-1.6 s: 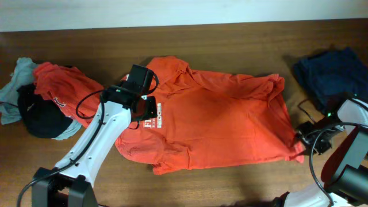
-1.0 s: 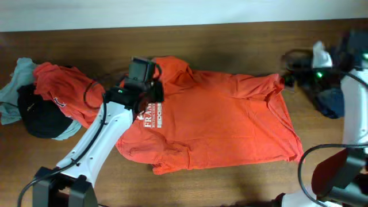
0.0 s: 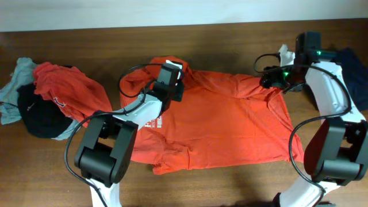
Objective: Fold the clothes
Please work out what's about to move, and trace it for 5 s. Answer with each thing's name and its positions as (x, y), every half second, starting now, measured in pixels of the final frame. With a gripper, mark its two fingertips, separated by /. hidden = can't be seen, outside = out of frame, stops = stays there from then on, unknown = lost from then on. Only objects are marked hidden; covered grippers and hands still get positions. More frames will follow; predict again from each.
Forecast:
orange-red t-shirt: (206, 117) (206, 117) (206, 117) (206, 117) (206, 117) (206, 117) (207, 116) (209, 110) (209, 105) stops
robot's left gripper: (167, 82)/(176, 84) (153, 75)/(162, 76) (153, 75)/(163, 76) (154, 78)/(163, 79) (155, 78)/(164, 78) (160, 78)/(160, 78) (162, 49)/(162, 49) (148, 30)/(148, 30) (122, 34)/(137, 31) (117, 55)/(141, 52) (104, 58)/(137, 54)
robot's right gripper: (260, 83)/(279, 85) (259, 85)/(278, 88) (258, 85)/(276, 87) (256, 83)/(276, 87) (256, 85)/(272, 89) (263, 87)/(263, 87) (270, 65)/(270, 65) (277, 36)/(277, 36) (266, 33)/(286, 37) (266, 43)/(291, 49) (280, 69)/(310, 79)

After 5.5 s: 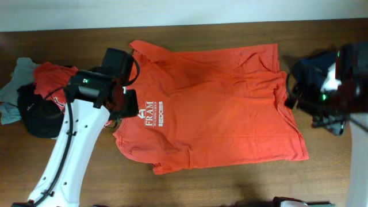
robot's left gripper: (116, 112)/(130, 109) (135, 138)/(155, 135) (146, 160)/(162, 157) (154, 158)/(154, 158) (147, 160)/(162, 156) (149, 159)/(161, 155) (149, 157)/(158, 154) (149, 155)/(157, 152) (153, 152)/(153, 152) (147, 154)/(147, 154) (153, 158)/(166, 159)
robot's right gripper: (286, 101)/(317, 119) (271, 136)/(297, 156) (268, 136)/(293, 155) (263, 152)/(287, 172) (270, 145)/(290, 167) (273, 143)/(290, 164) (294, 151)/(308, 173) (296, 150)/(307, 166) (294, 148)/(303, 160) (288, 149)/(288, 149) (285, 147)/(285, 147)

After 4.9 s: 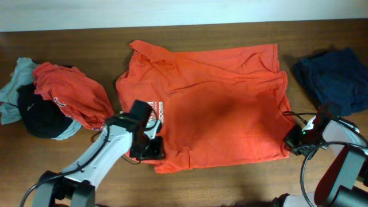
orange-red t-shirt: (205, 108) (205, 108) (205, 105) (205, 101) (203, 91) (202, 91) (202, 105) (203, 107) (202, 99) (200, 97) (200, 97)
robot's left gripper: (153, 156)/(164, 156) (161, 160)/(174, 166) (157, 165)/(157, 165) (156, 143)/(157, 143) (152, 116)/(152, 116) (149, 122)/(149, 122) (150, 155)/(151, 155) (153, 147)/(153, 147) (151, 130)/(152, 130) (144, 113)/(145, 113) (131, 108)/(153, 108)
robot's right gripper: (285, 147)/(285, 147) (285, 147)/(285, 147) (284, 149)/(284, 149) (291, 148)/(291, 148) (296, 131)/(296, 132) (280, 122)/(281, 122) (289, 138)/(289, 138) (299, 134)/(299, 134) (295, 125)/(296, 125) (292, 119)/(292, 119) (281, 114)/(300, 125)

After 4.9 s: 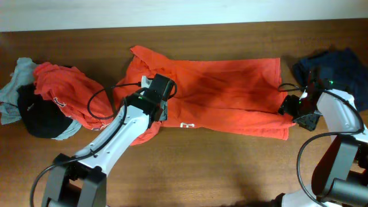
robot's left gripper: (133, 108)/(155, 108) (116, 93)/(138, 91) (124, 48)/(147, 48) (140, 51)/(155, 53) (146, 64)/(154, 64) (147, 50)/(152, 51) (145, 53)/(153, 54) (149, 59)/(151, 59) (147, 52)/(147, 52) (147, 53)/(147, 53) (145, 55)/(145, 55)
robot's right gripper: (281, 113)/(300, 124) (294, 83)/(316, 94) (297, 55)/(319, 64) (276, 61)/(297, 66) (275, 62)/(296, 67) (275, 62)/(296, 67) (275, 63)/(295, 68) (275, 64)/(295, 69) (272, 67)/(291, 71) (265, 64)/(276, 65) (272, 65)/(273, 65)

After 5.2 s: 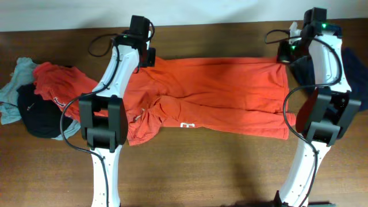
orange-red t-shirt: (201, 97) (198, 103) (196, 106) (195, 106) (195, 106) (195, 106) (195, 106) (195, 106) (194, 106) (202, 107) (207, 107)
robot's left gripper: (141, 60)/(141, 60) (137, 71)/(137, 71) (133, 77)/(149, 80) (119, 46)/(143, 46) (119, 42)/(146, 44) (119, 40)/(146, 42) stops
robot's right gripper: (279, 62)/(279, 62) (285, 86)/(285, 86) (276, 87)/(296, 95) (286, 80)/(306, 88) (287, 92)/(313, 101) (283, 101)/(314, 106) (273, 111)/(297, 117) (278, 111)/(300, 118) (273, 113)/(288, 118) (281, 119)/(281, 119) (298, 101)/(298, 101)

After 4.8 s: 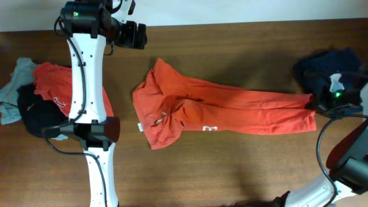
orange-red t-shirt: (214, 107) (198, 107) (195, 107) (195, 107) (193, 107) (193, 107) (193, 107) (194, 108) (196, 106) (207, 108) (217, 110)
robot's left gripper: (119, 38)/(146, 40) (118, 37)/(147, 40) (118, 36)/(147, 39) (118, 36)/(147, 39) (118, 36)/(147, 39) (118, 43)/(147, 45) (119, 87)/(143, 83) (134, 98)/(141, 96) (148, 94)/(148, 94) (183, 78)/(183, 78) (214, 79)/(214, 79)
robot's right gripper: (307, 107)/(307, 107) (254, 92)/(255, 92) (206, 100)/(225, 101) (226, 110)/(233, 110) (221, 122)/(222, 122) (220, 92)/(238, 93) (240, 84)/(263, 87) (244, 83)/(268, 86) (245, 84)/(268, 87) (253, 75)/(278, 79) (314, 41)/(340, 53)

